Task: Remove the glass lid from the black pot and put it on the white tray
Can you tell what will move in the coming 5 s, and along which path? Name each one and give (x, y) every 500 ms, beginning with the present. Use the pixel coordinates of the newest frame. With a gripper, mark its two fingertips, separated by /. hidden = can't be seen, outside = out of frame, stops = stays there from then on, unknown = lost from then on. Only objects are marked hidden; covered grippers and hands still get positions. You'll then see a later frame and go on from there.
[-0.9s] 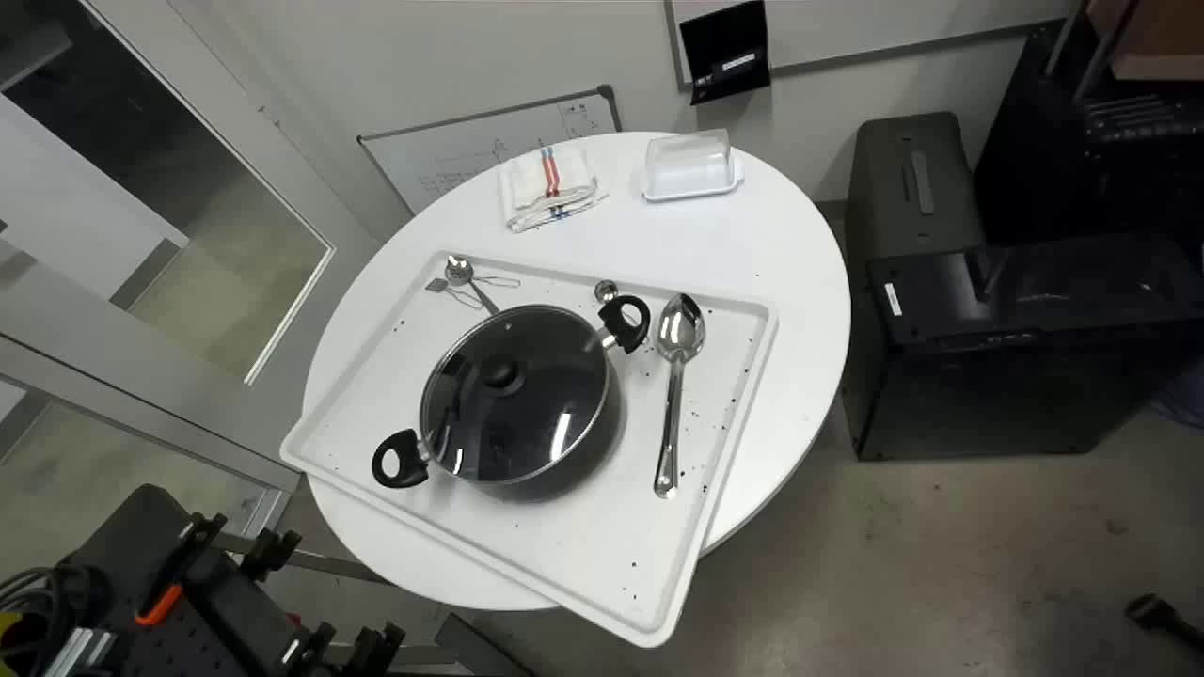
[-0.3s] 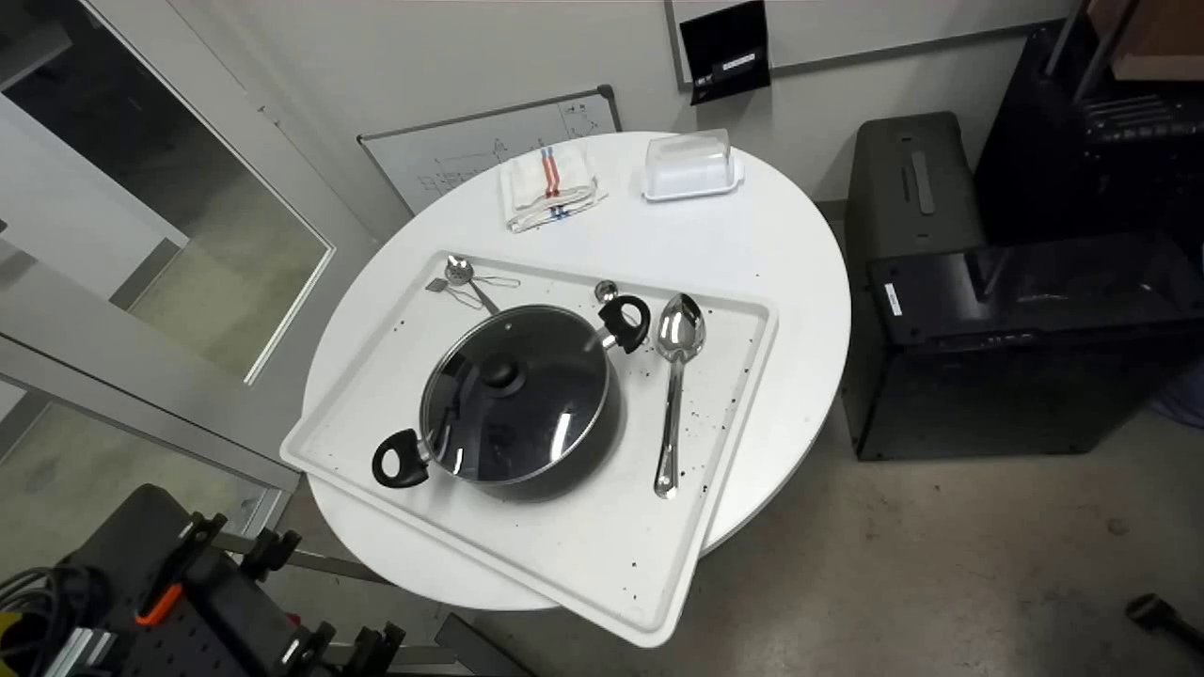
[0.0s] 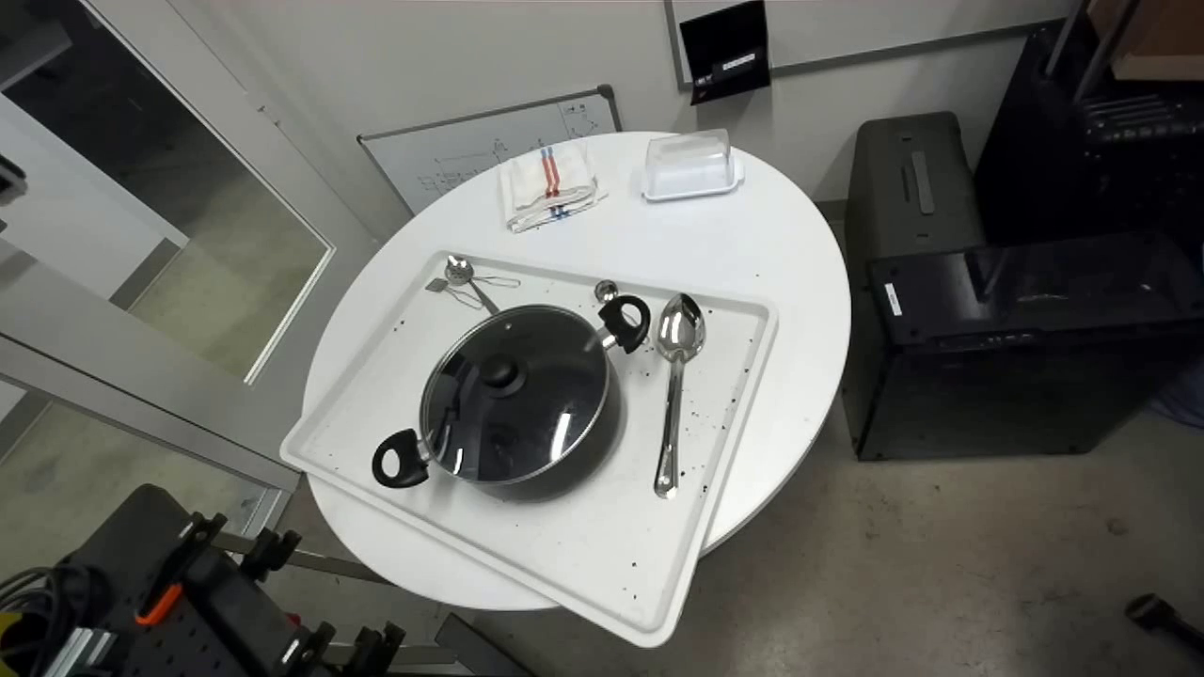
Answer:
gripper: (17, 192)/(20, 180) (173, 237)/(147, 216) (322, 298)/(282, 271) (424, 335)/(376, 309) (483, 353)/(435, 328) (508, 369)/(460, 345) (515, 382)/(468, 357) (524, 390)/(477, 364) (518, 384)/(493, 370) (518, 384)/(493, 371) (509, 373)/(483, 360)

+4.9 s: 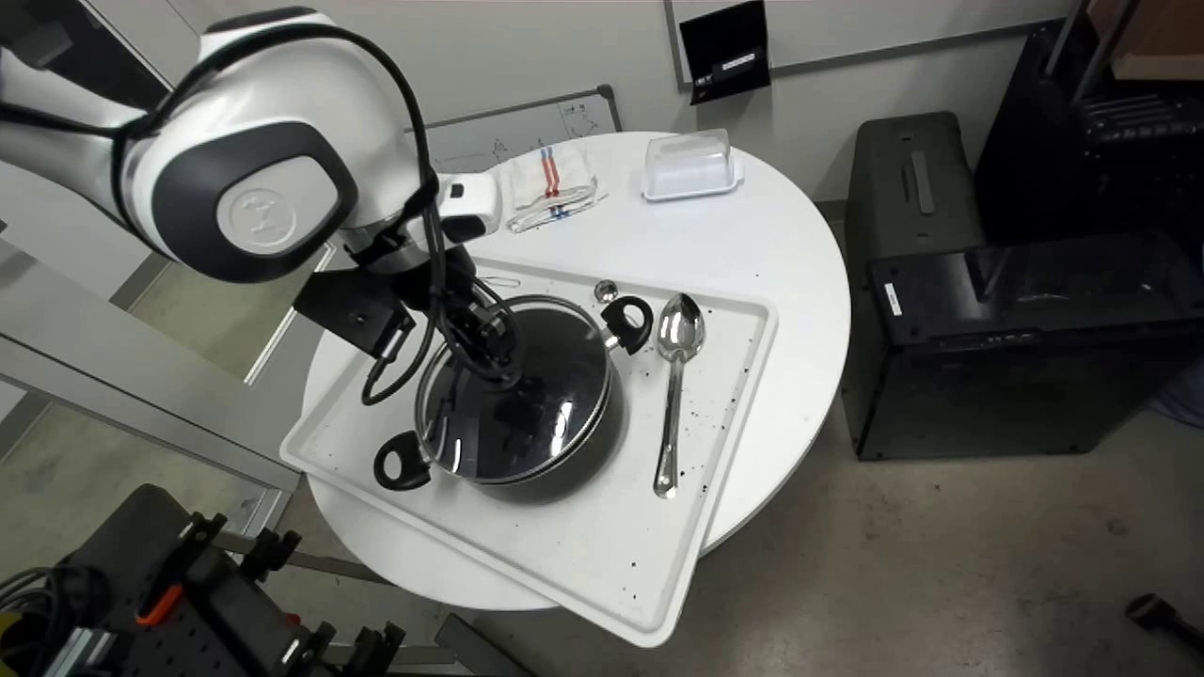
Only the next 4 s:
glass lid with black knob: (510, 385) (475, 371) (426, 356) (373, 349) (359, 356) (374, 371) (399, 382) (412, 393) (412, 395)
gripper: (512, 376)/(486, 363) (484, 358)/(456, 348) (427, 336)/(398, 333) (365, 324)/(337, 329) (349, 332)/(323, 340) (375, 350)/(349, 357) (402, 361)/(377, 367) (416, 378)/(391, 384) (417, 379)/(384, 388)

